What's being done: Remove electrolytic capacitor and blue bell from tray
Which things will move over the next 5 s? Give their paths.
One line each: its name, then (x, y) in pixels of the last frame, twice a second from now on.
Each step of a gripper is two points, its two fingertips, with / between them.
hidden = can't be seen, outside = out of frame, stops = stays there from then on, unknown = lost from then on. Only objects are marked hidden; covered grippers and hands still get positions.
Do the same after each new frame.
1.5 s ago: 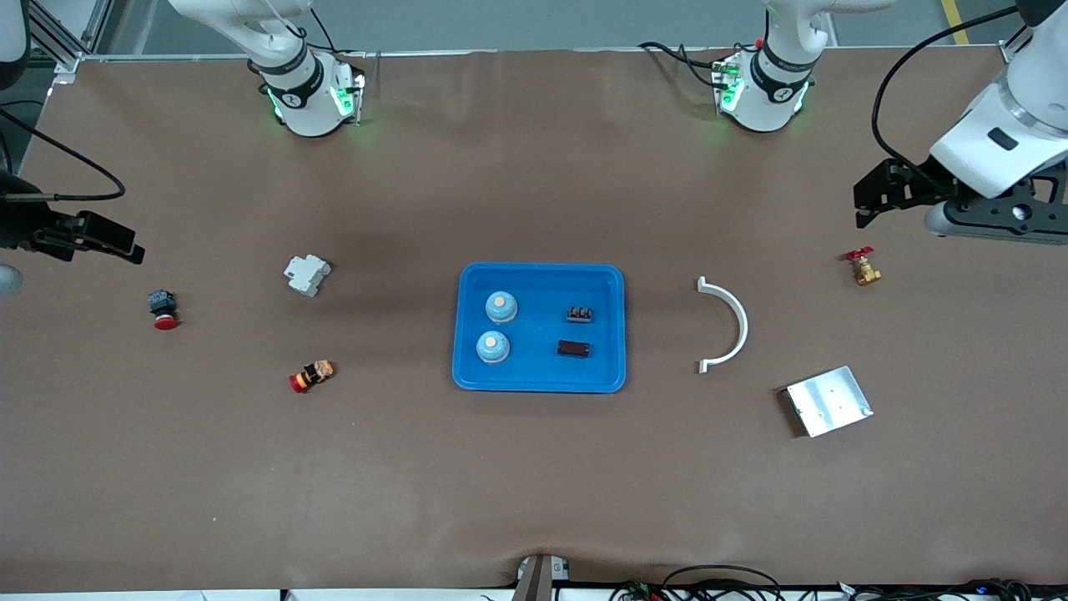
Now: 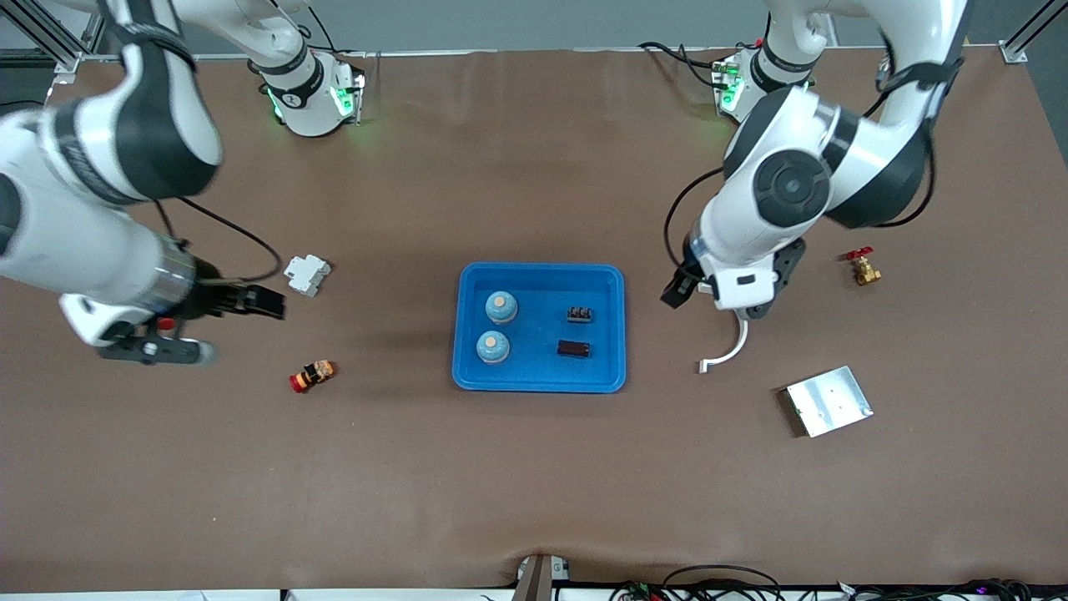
blue bell: (501, 305) (501, 305) (501, 305) (501, 305) (501, 305) (501, 305) (501, 305) hidden hidden hidden (405, 311)
robot's left gripper: (672, 291)/(701, 246) (635, 320)/(652, 274) (602, 333)/(610, 287) (591, 335)/(594, 291) (583, 331)/(584, 288) (579, 335)/(581, 293) (580, 338)/(582, 297) (579, 340)/(582, 298) (576, 329)/(577, 306) (579, 329)/(581, 314) (583, 323)/(592, 310)
robot's right gripper: (223, 310)/(280, 312) (334, 319)/(386, 327) (417, 319)/(464, 329) (450, 306)/(494, 318) (469, 301)/(511, 314) (473, 299)/(515, 311) (477, 299)/(519, 310) (482, 299)/(523, 310) (487, 301)/(519, 309) (476, 301)/(503, 309) (391, 308)/(421, 317)

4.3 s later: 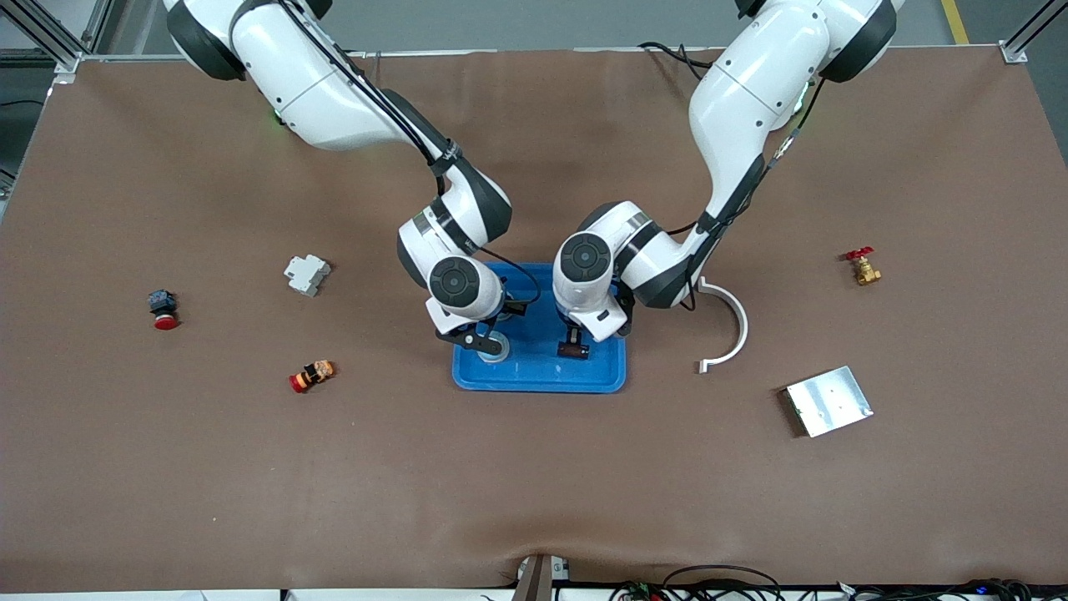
blue bell: hidden (459, 306) (326, 323) (245, 329) (218, 317) (213, 309) (225, 301) (230, 294) stops
robot's left gripper: (575, 328)/(576, 313) (583, 325)/(589, 311) (588, 325)/(601, 315) (613, 334)/(629, 329) (643, 339)/(660, 337) (661, 334)/(677, 333) (670, 322)/(686, 324) (693, 326)/(709, 329) (689, 325)/(704, 328) stops
robot's right gripper: (485, 299)/(511, 307) (438, 303)/(467, 313) (307, 324)/(337, 329) (215, 333)/(244, 330) (195, 318)/(223, 315) (192, 309)/(220, 307) (186, 309)/(227, 305) (210, 334)/(254, 328) (336, 330)/(383, 333) (463, 323)/(507, 335) (482, 326)/(523, 338)

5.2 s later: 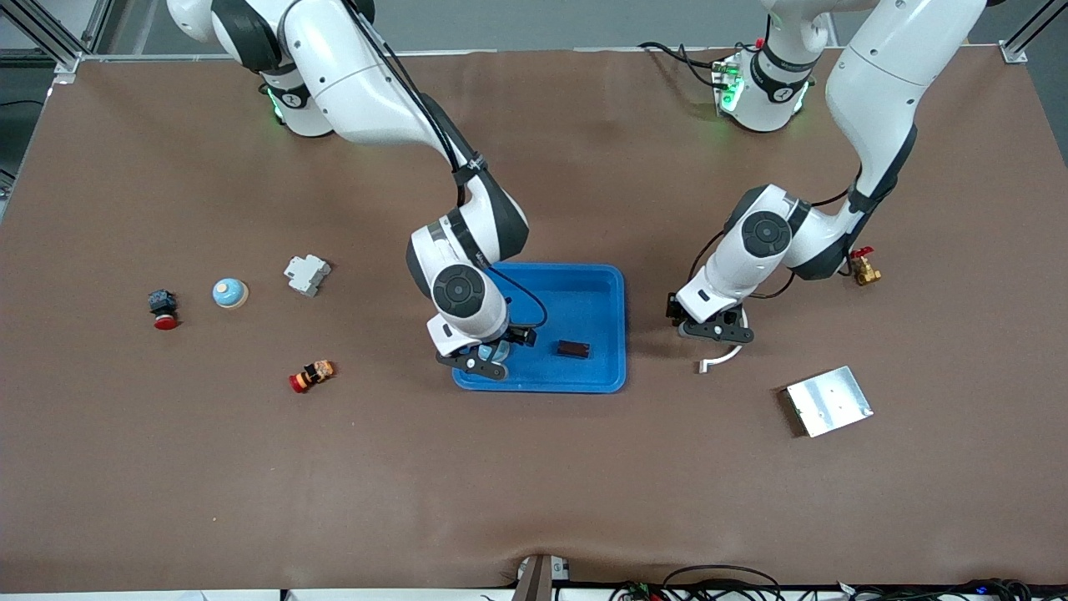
blue bell: (492, 346) (492, 346) (492, 346) (492, 346) (482, 351) (379, 360) (290, 367) (266, 363) (270, 353) (276, 349) (282, 347)
robot's left gripper: (678, 322)/(704, 325) (670, 321)/(712, 327) (691, 336)/(735, 338) (710, 337)/(758, 337) (759, 337)/(810, 339) (721, 347)/(764, 327) (638, 348)/(659, 308) (613, 371)/(620, 328) (596, 382)/(600, 339) (584, 383)/(588, 340) (578, 375)/(583, 333)
robot's right gripper: (480, 328)/(522, 339) (477, 332)/(518, 345) (478, 339)/(518, 351) (486, 343)/(514, 351) (466, 345)/(494, 355) (359, 358)/(390, 363) (264, 366)/(294, 364) (240, 359)/(269, 354) (252, 354)/(280, 349) (259, 347)/(286, 341) (249, 348)/(290, 340)

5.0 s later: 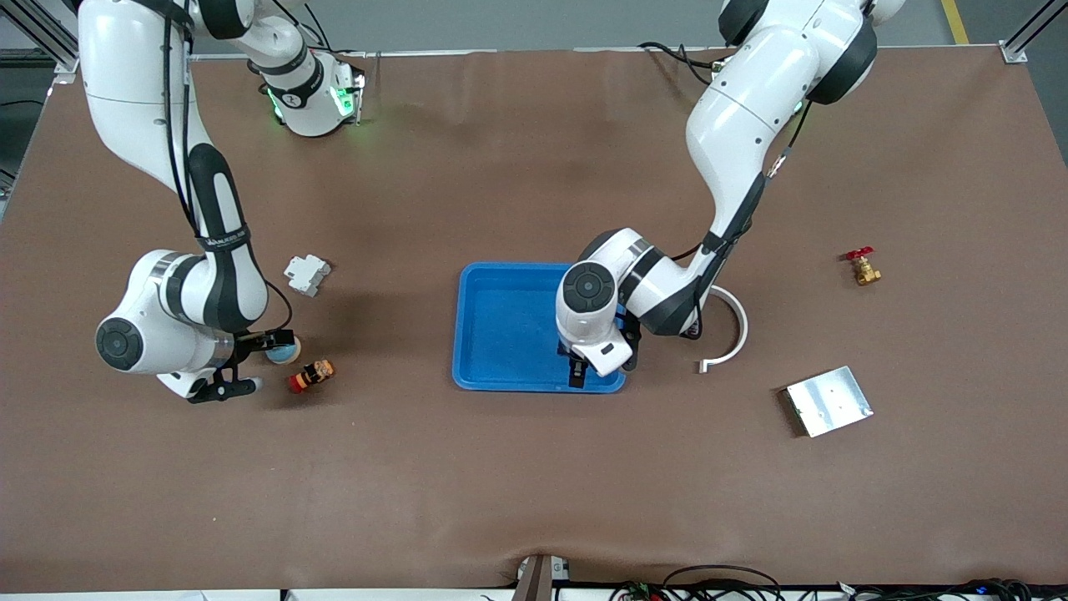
dark brown electrolytic capacitor: (574, 349) hidden hidden hidden hidden hidden hidden hidden (750, 296) (768, 297) (769, 306)
robot's left gripper: (578, 375)/(583, 332) (569, 366)/(575, 324) (568, 359)/(576, 323) (569, 341)/(574, 327) (578, 333)/(585, 319) (603, 313)/(618, 303) (664, 302)/(682, 298) (701, 278)/(719, 277) (743, 278)/(760, 279) (766, 279)/(783, 281) (772, 292)/(788, 295)
robot's right gripper: (249, 348)/(290, 340) (237, 358)/(280, 349) (220, 354)/(266, 350) (172, 311)/(227, 307) (88, 253)/(154, 247) (83, 258)/(152, 253) (79, 256)/(148, 251) (84, 248)/(152, 243) stops

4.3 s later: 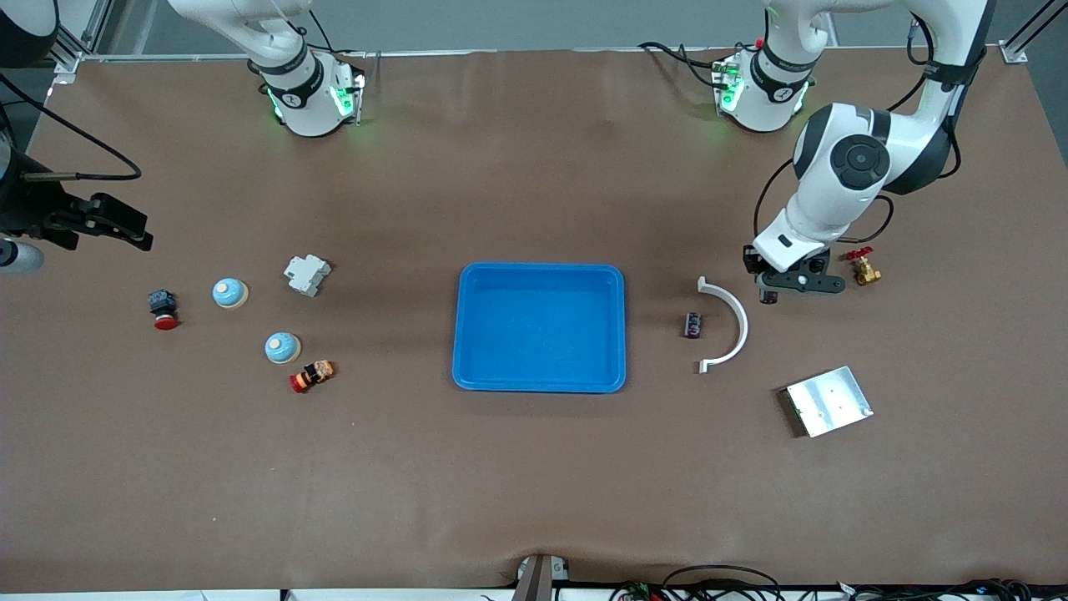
dark brown electrolytic capacitor: (768, 294) (769, 302) (770, 311) (772, 317) stops
robot's left gripper: (759, 279)/(776, 280) (773, 285)/(790, 287) (765, 300)/(781, 302) (770, 311)/(785, 313) (772, 317)/(787, 320) (769, 317)/(786, 320) (759, 316)/(801, 323) (772, 329)/(817, 334) (783, 338)/(833, 341) (782, 344)/(834, 343) (798, 340)/(855, 338)
robot's right gripper: (80, 244)/(148, 244) (79, 244)/(148, 245) (79, 244)/(147, 245) (79, 244)/(147, 245) (78, 243)/(146, 245) (70, 243)/(139, 244) (61, 244)/(130, 246) (61, 244)/(130, 246) (58, 244)/(127, 246) stops

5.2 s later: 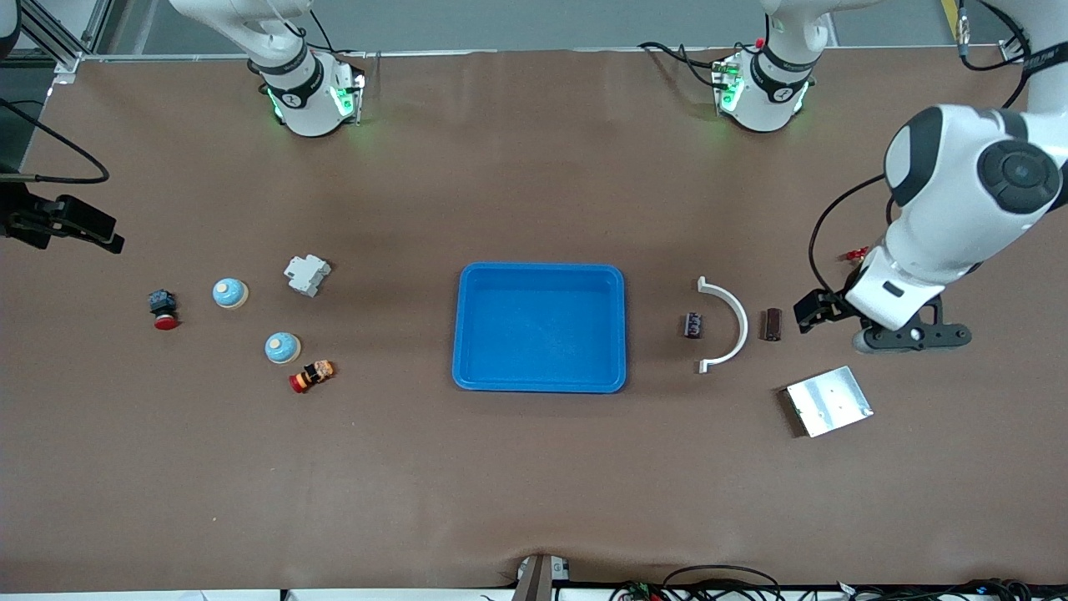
robot's left gripper: (804, 329)/(861, 326) (818, 283)/(881, 280) (855, 244)/(922, 244) (852, 224)/(919, 225) (845, 211)/(913, 213) (827, 204)/(897, 210) (834, 202)/(907, 207) (839, 203)/(912, 207) stops

